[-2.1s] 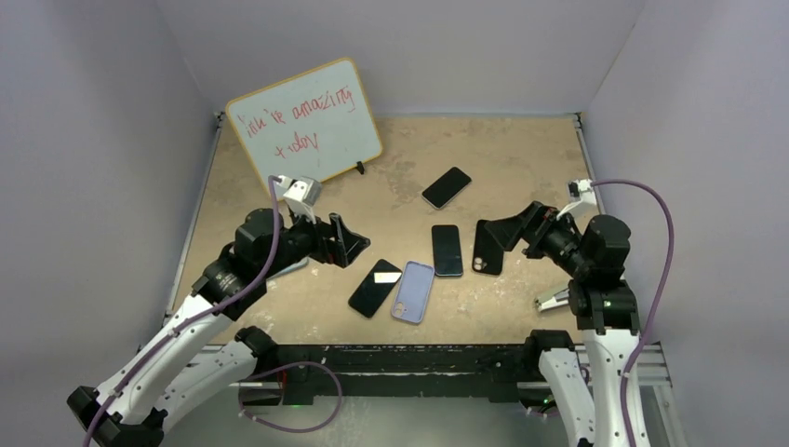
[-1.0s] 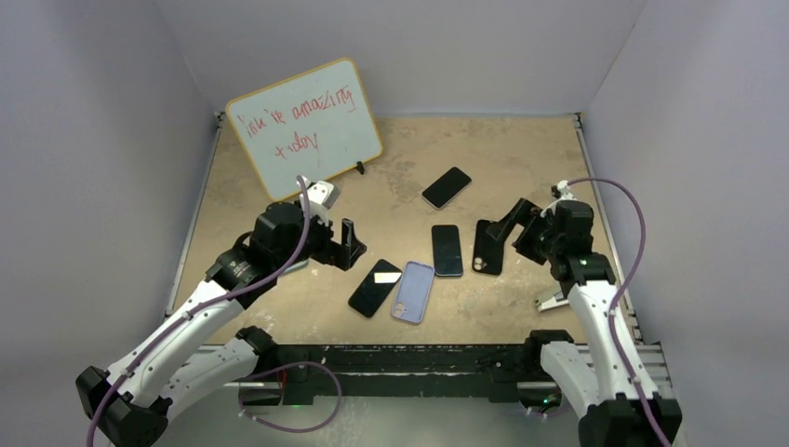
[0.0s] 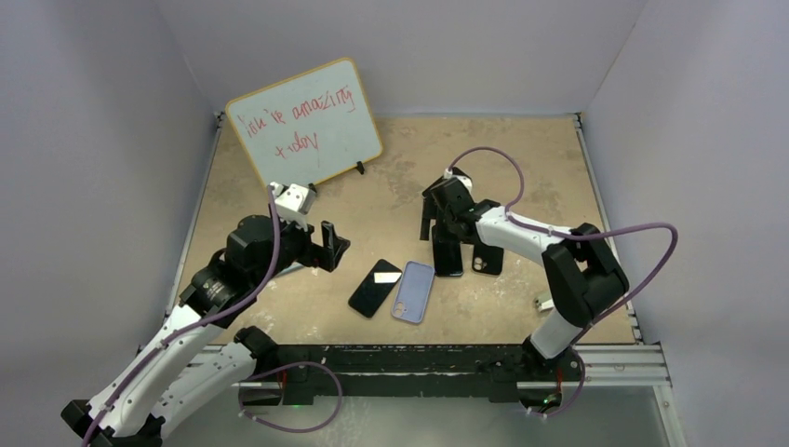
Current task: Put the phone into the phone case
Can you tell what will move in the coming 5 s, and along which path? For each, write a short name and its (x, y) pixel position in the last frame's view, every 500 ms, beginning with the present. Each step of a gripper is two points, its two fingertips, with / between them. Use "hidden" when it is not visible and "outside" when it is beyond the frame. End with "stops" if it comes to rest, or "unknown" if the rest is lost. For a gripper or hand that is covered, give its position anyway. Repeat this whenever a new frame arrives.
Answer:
dark phone with teal edge: (446, 249) (446, 249) (447, 249) (446, 251) (449, 262) (457, 281) (451, 282) (444, 278) (436, 282) (429, 293) (428, 296)
lavender phone case: (413, 293) (413, 293) (413, 293) (412, 293) (411, 294) (411, 294) (411, 295) (422, 298) (429, 300) stops
robot's left gripper: (315, 226)/(349, 241) (314, 226)/(348, 241) (314, 226)/(348, 240) (313, 226)/(347, 240) (345, 254)/(366, 262) (372, 287)/(385, 291) (389, 295)/(401, 299) (410, 306)/(421, 310) (384, 280)/(409, 286) (356, 274)/(388, 280) (352, 276)/(383, 282)
robot's right gripper: (426, 235)/(457, 237) (428, 237)/(460, 238) (433, 243)/(464, 244) (431, 246)/(461, 246) (436, 253)/(462, 254) (442, 274)/(468, 274) (440, 278)/(465, 281) (433, 270)/(455, 276) (428, 270)/(448, 278) (417, 283)/(439, 291) (418, 283)/(440, 291)

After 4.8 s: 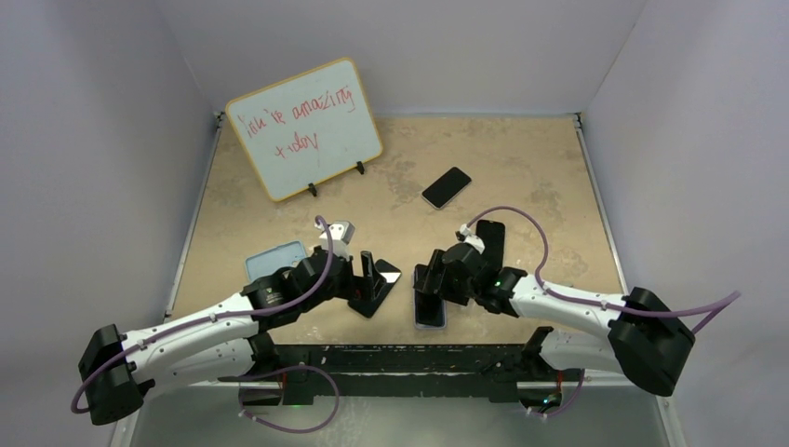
robot's left gripper: (353, 274)/(385, 280) (350, 277)/(382, 283) (365, 279)/(391, 285) (397, 288)/(412, 292) (409, 294)/(417, 296) (416, 298)/(419, 299) (412, 295)/(425, 298) (410, 305)/(416, 307) (409, 303)/(412, 304) (406, 300)/(410, 301) (395, 293)/(411, 296)
robot's right gripper: (417, 285)/(440, 292) (414, 286)/(439, 293) (417, 285)/(443, 289) (439, 282)/(454, 285) (438, 297)/(448, 299) (436, 298)/(442, 299) (439, 298)/(446, 300) (436, 298)/(446, 302) (430, 297)/(437, 301) (427, 297)/(434, 300) (429, 296)/(429, 296)

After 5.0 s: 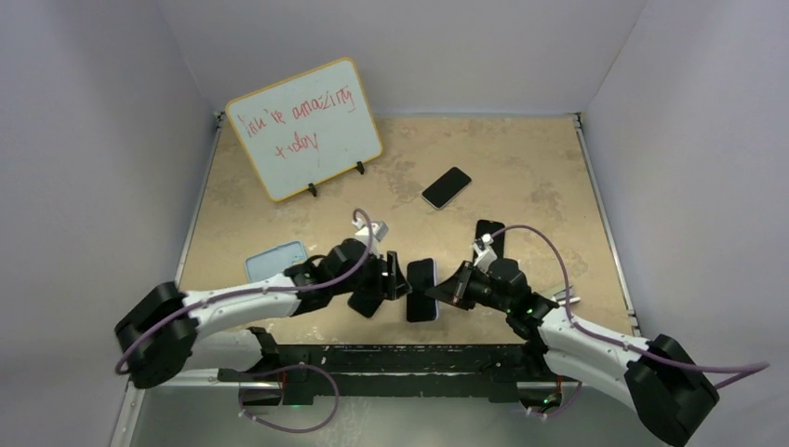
dark phone with teal edge: (422, 290) (412, 278) (412, 275) (414, 278) (409, 268) (405, 284) (407, 304) (410, 306) (408, 275) (405, 264) (403, 265)
lavender phone case: (423, 290) (412, 278) (412, 275) (414, 278) (409, 268) (405, 284) (407, 304) (410, 306) (408, 275) (405, 264) (403, 265)
robot's left gripper: (391, 285)/(411, 288) (385, 267)/(403, 276) (398, 274)/(404, 281) (406, 280)/(406, 281) (401, 283)/(405, 289) (393, 283)/(401, 288) (384, 277)/(397, 288) (400, 291)/(402, 293) (390, 263)/(391, 262) (386, 255)/(386, 254) (385, 255)/(383, 251)
robot's right gripper: (428, 292)/(428, 292) (420, 281)/(420, 281) (421, 279)/(421, 279) (422, 280)/(421, 278) (417, 269)/(417, 269) (407, 281)/(407, 281) (411, 303)/(411, 302) (410, 299)/(411, 296) (426, 267)/(430, 266) stops

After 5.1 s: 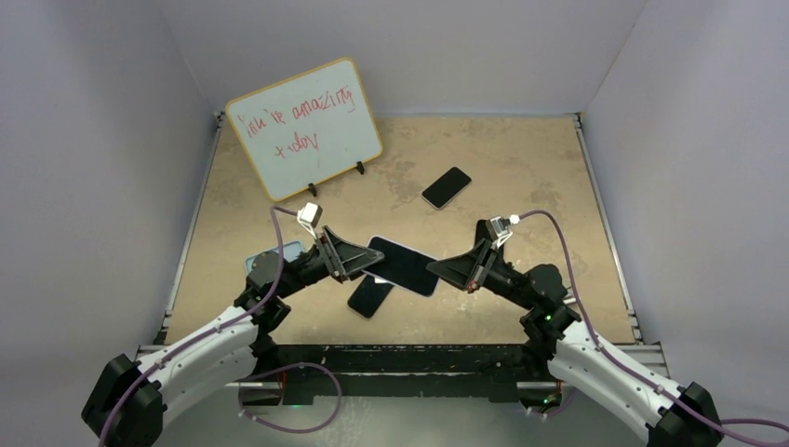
dark phone with teal edge: (402, 265) (400, 266) (400, 260) (403, 261) (404, 281) (405, 300) (407, 288) (411, 250) (409, 242) (412, 247) (424, 266)
lavender phone case: (402, 265) (400, 266) (400, 260) (403, 261) (404, 281) (405, 300) (407, 288) (411, 250) (409, 242) (412, 247) (424, 266)
robot's left gripper: (384, 256)/(383, 253) (382, 259)/(382, 258) (379, 253)/(379, 252) (382, 246)/(384, 246) (394, 272)/(394, 274) (396, 282)/(397, 283) (391, 266)/(397, 271) (390, 274)/(394, 270) (395, 266)/(396, 266) (365, 254)/(386, 254) (349, 270)/(374, 274)
robot's right gripper: (427, 265)/(427, 265) (423, 266)/(423, 269) (417, 274)/(417, 275) (418, 270)/(419, 274) (419, 270)/(430, 262) (405, 289)/(409, 284) (407, 281)/(407, 280) (419, 242)/(419, 242) (417, 236)/(417, 236) (413, 236)/(414, 237) (433, 275)/(434, 276)

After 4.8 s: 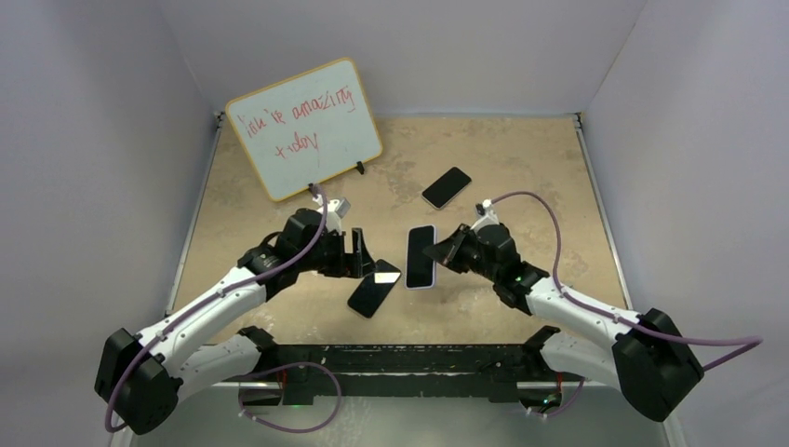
dark phone with teal edge: (420, 257) (429, 280) (435, 291) stops
lavender phone case: (420, 257) (430, 280) (435, 292) stops
black phone with silver edge: (446, 188) (446, 188) (446, 188) (446, 188) (446, 188) (446, 188) (446, 187) (444, 195) (441, 214) (439, 226) (439, 226)
robot's left gripper: (351, 265)/(377, 267) (346, 266)/(371, 272) (339, 253)/(365, 264) (326, 242)/(354, 254) (318, 239)/(347, 250) stops
robot's right gripper: (426, 251)/(427, 251) (433, 280)/(437, 281) (434, 260)/(452, 271) (435, 207)/(461, 228) (433, 175)/(455, 198) (440, 178)/(459, 202) (439, 180)/(454, 197) (438, 186)/(455, 200) (432, 217)/(455, 225) (429, 223)/(460, 229) (428, 218)/(454, 223)

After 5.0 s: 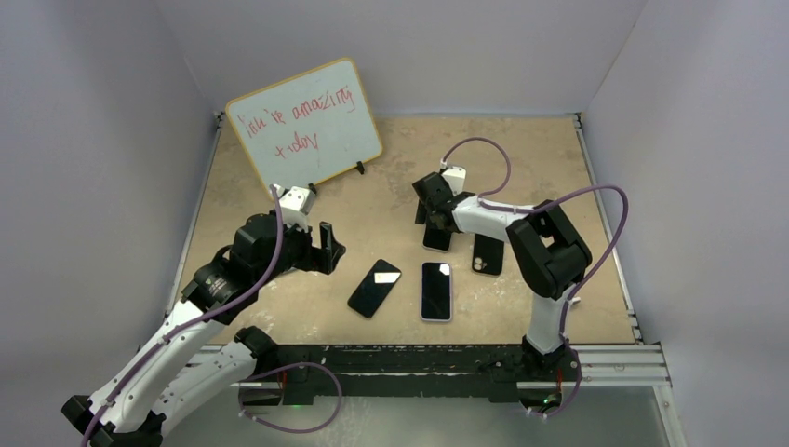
black phone with silver edge: (439, 226) (441, 231) (474, 225) (484, 235) (490, 244) (481, 243) (456, 237) (435, 235) (429, 236) stops
black phone case: (488, 247) (488, 247) (488, 247) (488, 247) (488, 247) (480, 245) (456, 240) (435, 237) (429, 238) stops
robot's left gripper: (313, 238)/(344, 247) (312, 237)/(343, 247) (311, 237)/(342, 247) (311, 237)/(342, 247) (311, 237)/(342, 247) (311, 237)/(343, 247) (312, 238)/(343, 247) (313, 238)/(345, 247) (345, 244)/(370, 251) (381, 245)/(396, 245) (387, 242)/(400, 239)
robot's right gripper: (427, 218)/(454, 223) (432, 224)/(455, 227) (462, 217)/(488, 219) (485, 234)/(510, 235) (480, 237)/(505, 238) (478, 237)/(503, 238) (450, 234)/(474, 233) (416, 229)/(444, 227) (431, 223)/(450, 223) (434, 232)/(454, 234) (423, 232)/(445, 237)

